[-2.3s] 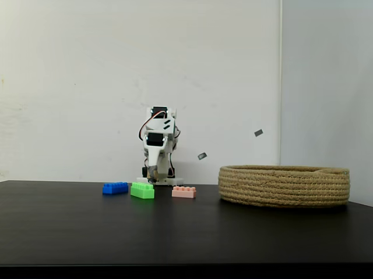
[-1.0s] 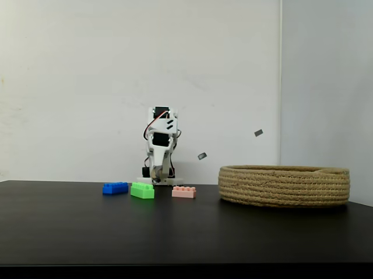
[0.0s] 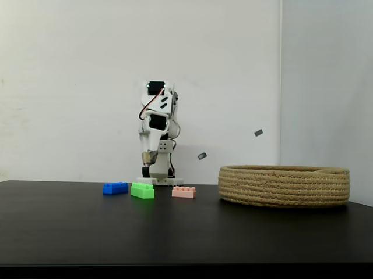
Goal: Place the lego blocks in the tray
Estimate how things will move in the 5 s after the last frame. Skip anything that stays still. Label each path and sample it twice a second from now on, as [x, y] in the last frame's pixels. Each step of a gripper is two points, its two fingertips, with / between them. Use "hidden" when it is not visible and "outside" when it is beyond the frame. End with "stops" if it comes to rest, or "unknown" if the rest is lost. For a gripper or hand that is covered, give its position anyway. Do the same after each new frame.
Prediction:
blue lego block: [115, 188] [115, 188] [115, 188] [113, 188] [111, 188] [145, 157] hidden hidden hidden hidden hidden
gripper: [148, 166]/[149, 164] [123, 173]/[137, 172] [103, 185]/[126, 186] [102, 199]/[124, 200] [106, 204]/[115, 204] [129, 174]/[137, 175] [197, 148]/[206, 146] [244, 154]/[253, 151] [234, 161]/[259, 155] [165, 166]/[194, 166] [133, 178]/[165, 179]

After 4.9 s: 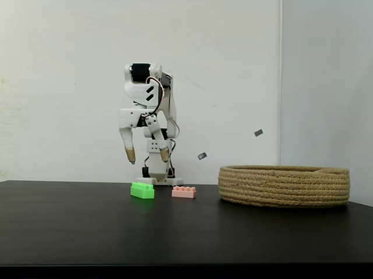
green lego block: [142, 190] [142, 190] [142, 190] [148, 174] [192, 144] [240, 143] hidden hidden hidden hidden hidden
pink lego block: [184, 192] [184, 192] [184, 192] [184, 192] [184, 192] [184, 192] [184, 192] [184, 192] [184, 192] [184, 192] [221, 173]
gripper: [137, 173]/[168, 174] [131, 195]/[165, 196] [129, 208]/[163, 209] [139, 202]/[148, 203] [192, 150]/[199, 149] [241, 162]/[249, 160] [245, 169]/[262, 165] [195, 177]/[190, 176] [183, 191]/[164, 188] [184, 211]/[179, 212] [204, 178]/[203, 176]

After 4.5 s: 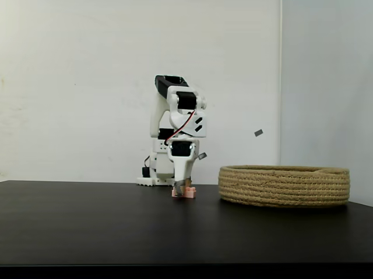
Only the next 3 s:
pink lego block: [184, 192] [221, 173] [258, 155] hidden hidden hidden hidden
gripper: [184, 211]/[179, 212] [204, 178]/[203, 176] [262, 158]/[263, 152] [248, 168]/[250, 156] [196, 163]/[196, 163] [169, 173]/[169, 173] [169, 172]/[169, 172]

